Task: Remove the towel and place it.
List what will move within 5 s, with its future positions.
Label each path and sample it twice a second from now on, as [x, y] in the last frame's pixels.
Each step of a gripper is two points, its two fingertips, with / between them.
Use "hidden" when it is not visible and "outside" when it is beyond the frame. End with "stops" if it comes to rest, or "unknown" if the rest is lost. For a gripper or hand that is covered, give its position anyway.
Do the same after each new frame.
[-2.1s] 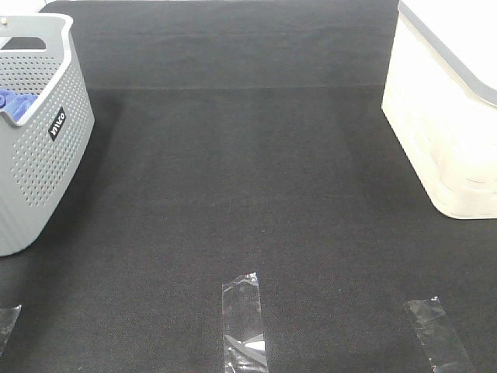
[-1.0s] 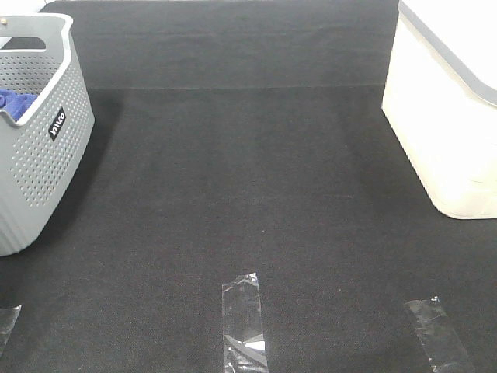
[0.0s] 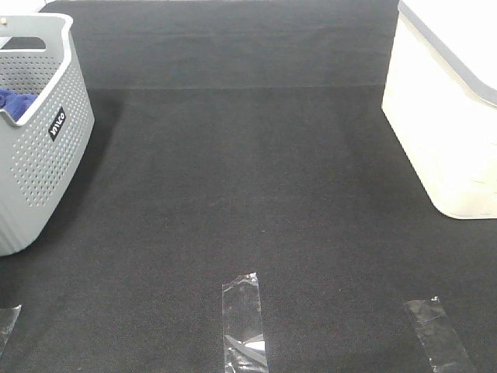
gray towel: hidden hidden hidden [7, 41] [44, 51] [116, 59] [144, 71] [153, 72] [157, 74] stops
right gripper: outside outside outside outside outside outside [396, 121]/[424, 101] [314, 105]/[338, 76] [279, 108]/[297, 83] [260, 126]/[276, 103] [242, 144]/[255, 122]

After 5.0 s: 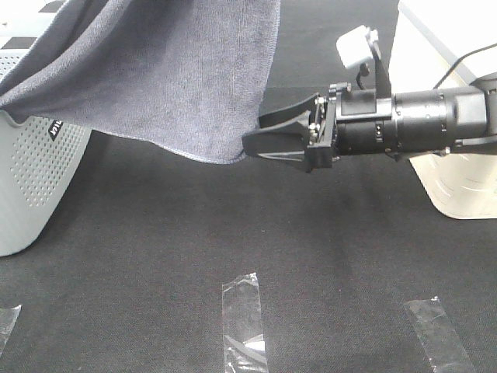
gray towel: [159, 73] [163, 76] [166, 79] [202, 78] [242, 77] [266, 76] [285, 76] [288, 80] [267, 71] [230, 43] [245, 59]
right gripper: [242, 144]/[255, 122] [239, 140]/[246, 126] [236, 136]/[238, 129] [300, 98]/[300, 92] [375, 54]/[373, 48] outside outside outside outside outside outside

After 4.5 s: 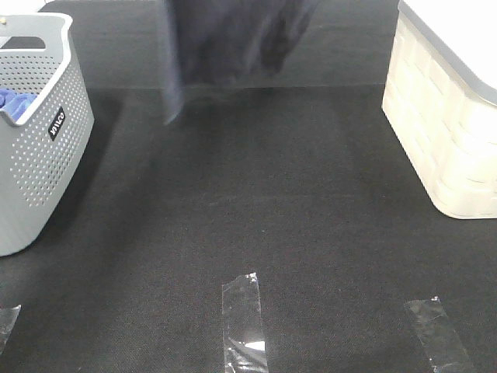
gray towel: [229, 42] [244, 58] [260, 74] [272, 95] [266, 126] [257, 150] [249, 194] [255, 241] [254, 266] [254, 273] [254, 274]
left gripper: outside outside outside [152, 14]/[157, 14] [122, 66]/[128, 66] [101, 138]/[108, 138] [86, 264]/[95, 264] outside outside outside outside
right gripper: outside outside outside [371, 20]/[376, 21] [370, 96]/[375, 98] [393, 136]/[399, 138] [425, 213]/[433, 216] [454, 282]/[462, 288] [482, 350]/[489, 355] outside outside

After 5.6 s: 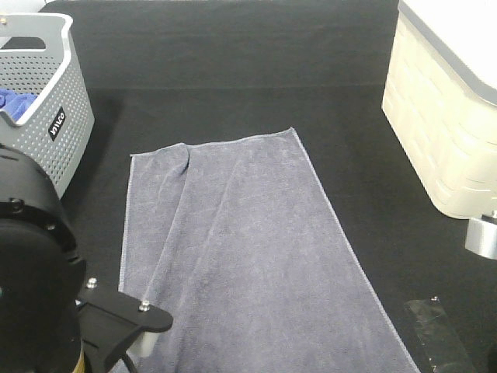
left gripper: outside outside [131, 280]/[183, 276] [136, 151]/[182, 161] [140, 135]/[174, 138] [154, 139]/[184, 141] [155, 143]/[185, 145] [155, 145]/[185, 147] [151, 145]/[183, 147] [134, 147]/[174, 146] [135, 151]/[172, 149]
right gripper: outside [454, 335]/[480, 342] [422, 225]/[449, 237] [375, 123]/[407, 125] [314, 99]/[341, 99] [285, 117]/[307, 116] [287, 135]/[305, 132] [290, 140]/[301, 137] [302, 136]/[305, 136] [329, 126]/[332, 126] [337, 122]/[341, 122]

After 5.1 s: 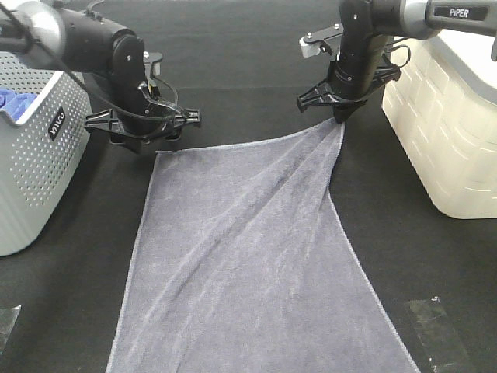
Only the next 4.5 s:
gray towel: [256, 267] [256, 267] [256, 267] [256, 261] [257, 244] [256, 238] [255, 236] [255, 241] [255, 246] [255, 247]
left gripper: [136, 152]/[172, 150] [141, 159]/[176, 158] [155, 160]/[173, 159] [163, 140]/[168, 140] [159, 93]/[164, 93] [163, 82]/[168, 82] [167, 78]/[174, 78] [166, 81]/[180, 79] [165, 84]/[186, 81] [162, 73]/[184, 71]
right gripper: [338, 122]/[342, 122] [338, 122]/[342, 122] [338, 122]/[342, 122] [337, 114]/[341, 114] [333, 93]/[337, 93] [327, 82]/[331, 82] [324, 74]/[329, 77] [320, 67]/[327, 78] [316, 60]/[325, 79] [317, 52]/[326, 73]

